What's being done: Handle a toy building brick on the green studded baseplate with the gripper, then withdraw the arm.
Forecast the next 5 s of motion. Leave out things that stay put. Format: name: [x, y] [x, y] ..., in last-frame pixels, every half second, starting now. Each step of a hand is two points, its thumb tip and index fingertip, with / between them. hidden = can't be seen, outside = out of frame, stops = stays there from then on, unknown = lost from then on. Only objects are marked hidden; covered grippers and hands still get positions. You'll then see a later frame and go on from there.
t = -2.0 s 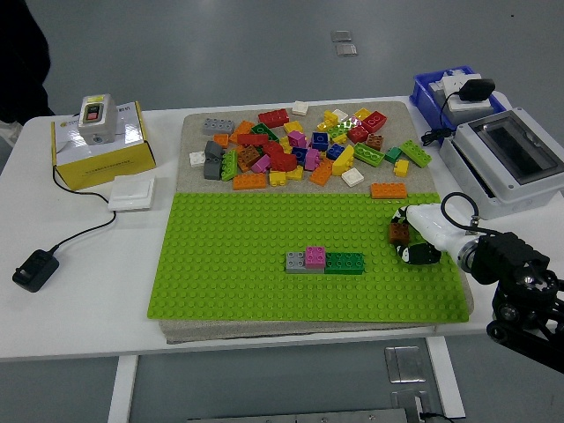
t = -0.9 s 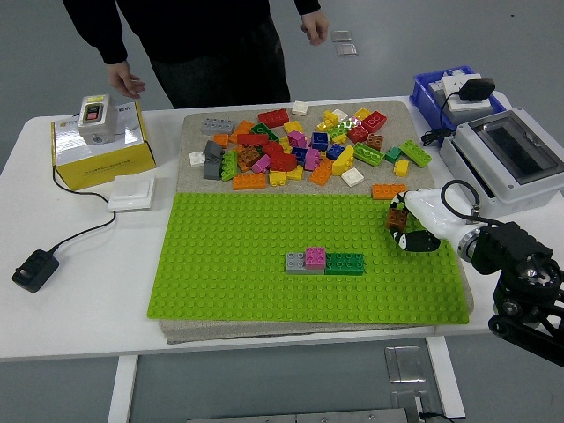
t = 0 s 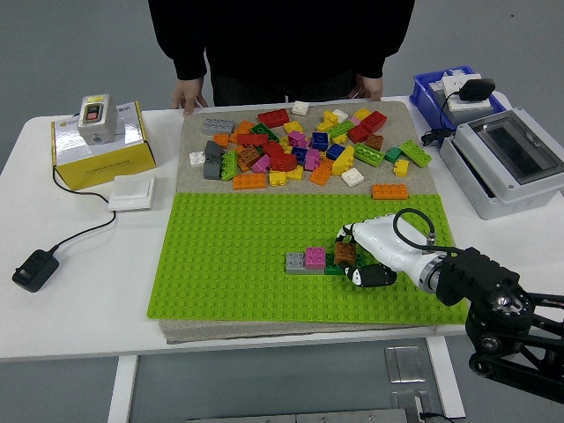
white and black robot hand: [343, 264]/[337, 241] [337, 268]/[330, 244] [336, 268]/[330, 244] [336, 269]/[330, 245] [337, 269]/[331, 245] [338, 267]/[332, 243] [339, 265]/[332, 240] [338, 266]/[331, 241] [341, 262]/[328, 236] stops

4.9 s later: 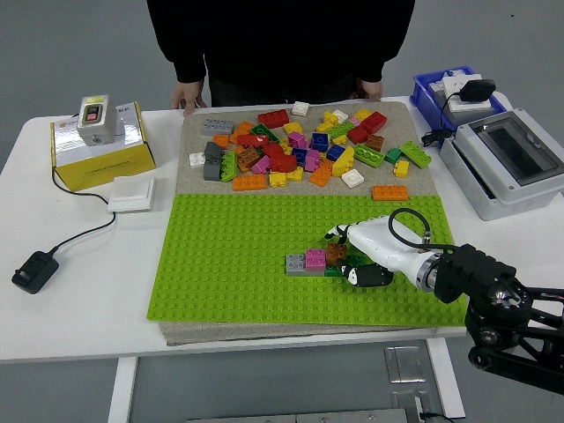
white and black robot hand: [340, 262]/[326, 236] [337, 262]/[324, 238] [337, 263]/[323, 239] [337, 262]/[324, 240] [337, 261]/[324, 241] [338, 259]/[325, 240] [339, 260]/[327, 242] [338, 261]/[325, 244] [337, 260]/[325, 244] [340, 256]/[327, 241] [362, 233]/[349, 219]

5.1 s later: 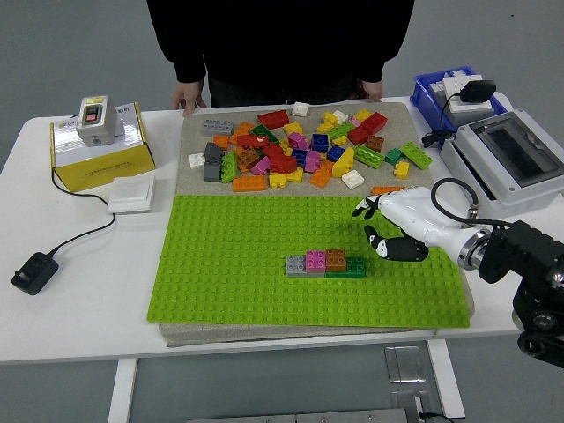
white and black robot hand: [368, 227]/[354, 214] [354, 235]/[341, 235] [342, 247]/[328, 252] [345, 251]/[332, 257] [345, 255]/[331, 261] [342, 259]/[330, 264] [345, 234]/[327, 241] [386, 176]/[362, 178] [439, 134]/[423, 103] [520, 109]/[493, 75] outside
human hand on the left: [205, 107]/[187, 115] [205, 107]/[187, 115] [205, 107]/[187, 115] [205, 107]/[186, 115] [205, 107]/[186, 116] [204, 108]/[185, 116] [205, 106]/[187, 114] [211, 93]/[208, 105] [111, 93]/[105, 104] outside outside

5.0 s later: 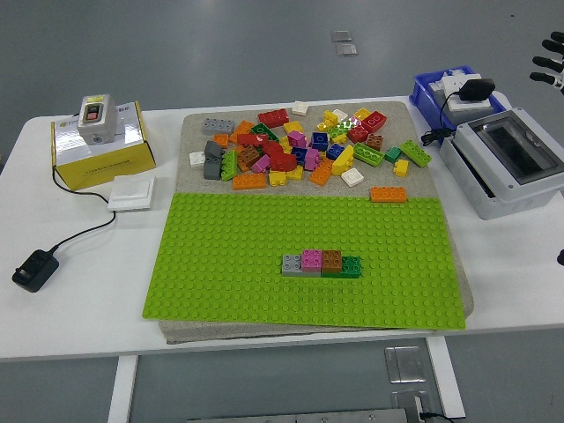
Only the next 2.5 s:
white and black robot hand: outside [562, 115]/[531, 84] [562, 116]/[534, 85] [562, 113]/[536, 82] [562, 113]/[536, 82] [562, 108]/[549, 76]

